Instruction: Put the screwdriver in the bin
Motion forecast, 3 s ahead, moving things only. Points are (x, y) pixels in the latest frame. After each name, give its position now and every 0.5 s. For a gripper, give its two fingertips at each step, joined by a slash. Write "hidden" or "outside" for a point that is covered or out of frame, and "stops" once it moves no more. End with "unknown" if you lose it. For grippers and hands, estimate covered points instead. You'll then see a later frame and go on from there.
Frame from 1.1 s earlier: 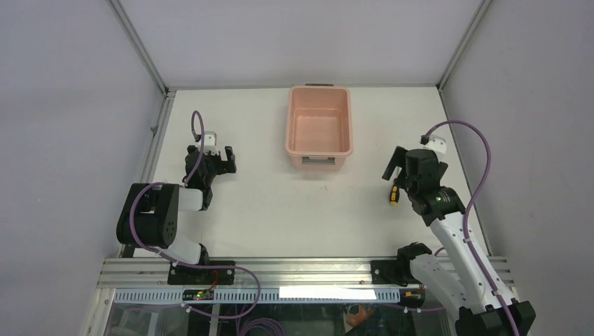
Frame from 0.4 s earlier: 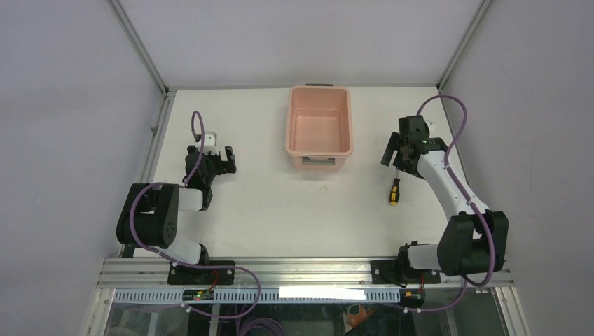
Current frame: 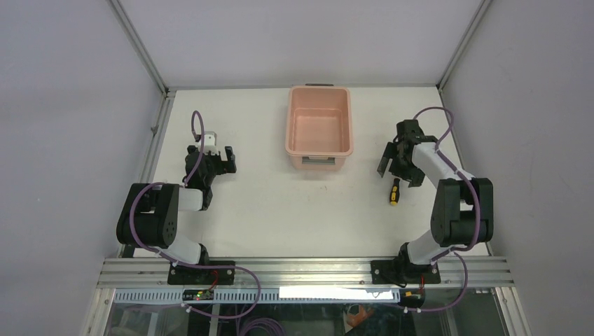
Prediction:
black and yellow screwdriver: (395, 187) (393, 186) (401, 160) (353, 107) (324, 126) hidden (317, 138)
robot's right gripper: (384, 175)/(408, 184) (389, 189)/(395, 192) (398, 169)/(401, 170) (357, 118)/(362, 118) (320, 130)/(324, 130) (317, 152)/(321, 152) (310, 133)/(328, 133)

